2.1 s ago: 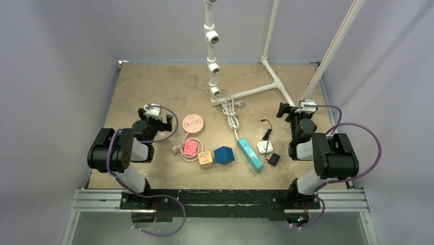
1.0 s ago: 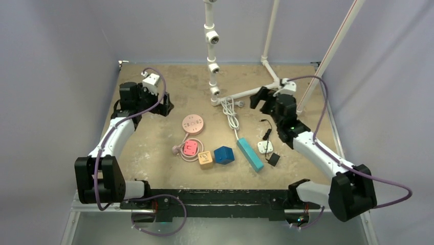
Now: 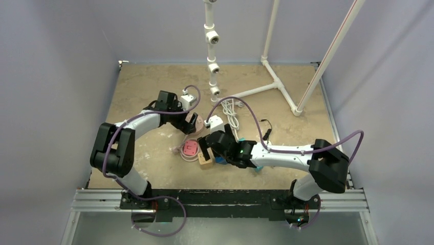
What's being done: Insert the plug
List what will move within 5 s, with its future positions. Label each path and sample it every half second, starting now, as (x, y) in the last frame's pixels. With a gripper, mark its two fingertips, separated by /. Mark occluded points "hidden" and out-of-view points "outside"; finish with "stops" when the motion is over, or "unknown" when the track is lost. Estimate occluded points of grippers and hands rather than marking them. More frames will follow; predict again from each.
tan cube plug adapter: (205, 160) (205, 160) (205, 160) (205, 160) (205, 160) (196, 163) (188, 166) stops
blue cube plug adapter: (224, 155) (227, 152) (233, 146) (232, 150) (224, 158) (218, 159) (214, 160) (214, 161) (213, 161) (210, 159) (208, 158)
teal power strip: (250, 154) (250, 155) (251, 156) (251, 156) (242, 159) (237, 159) (235, 158) (234, 157) (234, 157) (235, 156) (236, 153)
bundled white power cord: (231, 114) (231, 114) (231, 114) (231, 114) (231, 114) (231, 114) (234, 116) (248, 121) (263, 126) stops
robot's left gripper: (183, 121)/(195, 130) (190, 111)/(202, 120) (186, 105)/(200, 117) (187, 106)/(200, 118) (187, 103)/(200, 116) (188, 103)/(200, 116) (192, 109)/(204, 124) (207, 121)/(215, 139) (230, 147)/(233, 168) (230, 147)/(234, 166) (236, 146)/(238, 151)
robot's right gripper: (204, 148)/(222, 139) (225, 147)/(245, 144) (240, 134)/(258, 133) (240, 139)/(255, 137) (236, 154)/(244, 153) (228, 134)/(247, 136) (228, 115)/(245, 116) (249, 116)/(258, 119) (270, 127)/(277, 131) (282, 122)/(289, 127) (277, 116)/(287, 122)

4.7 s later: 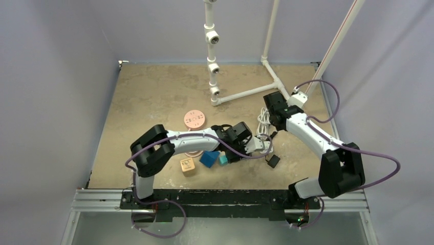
teal power strip: (236, 155) (236, 151) (236, 148) (236, 144) (235, 141) (235, 141) (236, 146) (236, 146) (236, 142) stops
bundled white power cord: (264, 122) (267, 125) (269, 129) (272, 132) (272, 129) (274, 127) stops
robot's left gripper: (235, 152)/(236, 160) (239, 149)/(240, 154) (238, 148)/(239, 151) (237, 132)/(239, 146) (235, 130)/(236, 134) (238, 147)/(239, 149) (239, 148)/(240, 149) (239, 148)/(240, 149) (236, 136)/(241, 145) (220, 119)/(227, 132) (183, 112)/(196, 122)
robot's right gripper: (281, 118)/(289, 123) (276, 115)/(286, 121) (270, 120)/(281, 125) (272, 119)/(281, 124) (278, 114)/(289, 121) (258, 121)/(270, 125) (248, 134)/(256, 136) (247, 144)/(258, 147) (249, 141)/(256, 143) (254, 136)/(264, 139) (237, 131)/(251, 132)

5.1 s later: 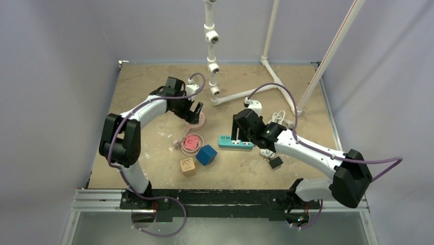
tan cube plug adapter: (188, 166) (188, 166) (188, 166) hidden hidden hidden hidden hidden (194, 126) (193, 123) (193, 116)
robot's left gripper: (184, 113)/(198, 122) (190, 113)/(200, 118) (174, 119)/(190, 125) (160, 102)/(178, 108) (152, 98)/(171, 103) (161, 100)/(176, 109) (174, 103)/(177, 124) (182, 111)/(179, 135) (191, 113)/(187, 131) (192, 118)/(188, 130) (192, 111)/(190, 125)
robot's right gripper: (233, 132)/(248, 133) (217, 141)/(232, 137) (197, 156)/(210, 144) (184, 177)/(197, 162) (183, 177)/(195, 163) (185, 169)/(193, 159) (196, 148)/(204, 138) (202, 134)/(208, 125) (197, 135)/(201, 127) (193, 133)/(198, 126) (190, 127)/(199, 119)

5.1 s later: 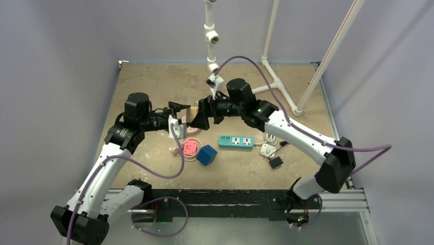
tan cube plug adapter: (193, 114) (195, 104) (194, 101) (206, 102) (201, 110) (198, 116) (198, 111) (205, 114) (245, 134) (250, 138) (249, 139)
robot's left gripper: (191, 107)/(192, 122) (190, 104)/(197, 114) (188, 102)/(197, 109) (182, 98)/(194, 120) (193, 98)/(197, 124) (198, 107)/(199, 124) (198, 102)/(201, 117) (197, 98)/(202, 121) (189, 107)/(199, 126) (185, 113)/(196, 130) (184, 115)/(196, 131)
robot's right gripper: (191, 124)/(203, 115) (189, 109)/(207, 105) (194, 101)/(204, 101) (207, 99)/(219, 99) (200, 108)/(211, 106) (193, 114)/(203, 111) (189, 115)/(206, 112) (192, 111)/(205, 109) (238, 134)/(251, 133) (244, 135)/(256, 136) (243, 136)/(255, 136)

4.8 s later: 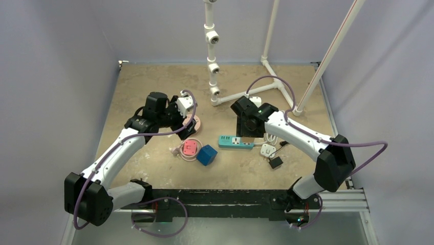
robot's right gripper: (242, 134)/(255, 135) (244, 138)/(257, 139) (243, 137)/(256, 139) (244, 136)/(256, 138) (242, 138)/(255, 140) (243, 139)/(255, 141) (243, 139)/(255, 141) (243, 141)/(255, 142) (242, 140)/(255, 142) (241, 140)/(257, 141) (222, 130)/(243, 129)

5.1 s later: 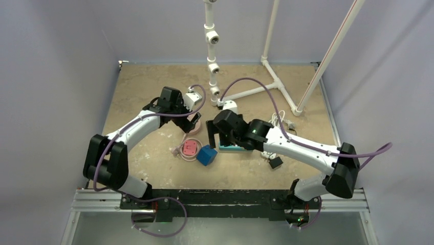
blue cube plug adapter: (206, 155) (206, 155) (208, 156) (208, 157) (208, 157) (209, 158) (212, 151) (216, 143) (219, 131) (221, 123) (226, 123)
robot's left gripper: (181, 114)/(194, 127) (187, 112)/(199, 125) (188, 114)/(198, 126) (187, 125)/(196, 138) (193, 122)/(201, 140) (203, 141)/(210, 160) (205, 149)/(210, 165) (208, 145)/(211, 157) (215, 126)/(219, 140) (213, 118)/(218, 133) (213, 117)/(220, 138)
robot's right gripper: (211, 139)/(231, 135) (199, 158)/(216, 148) (198, 163)/(213, 153) (201, 162)/(216, 151) (215, 143)/(231, 137) (224, 134)/(241, 132) (228, 132)/(244, 130) (224, 132)/(239, 132) (212, 127)/(226, 125) stops

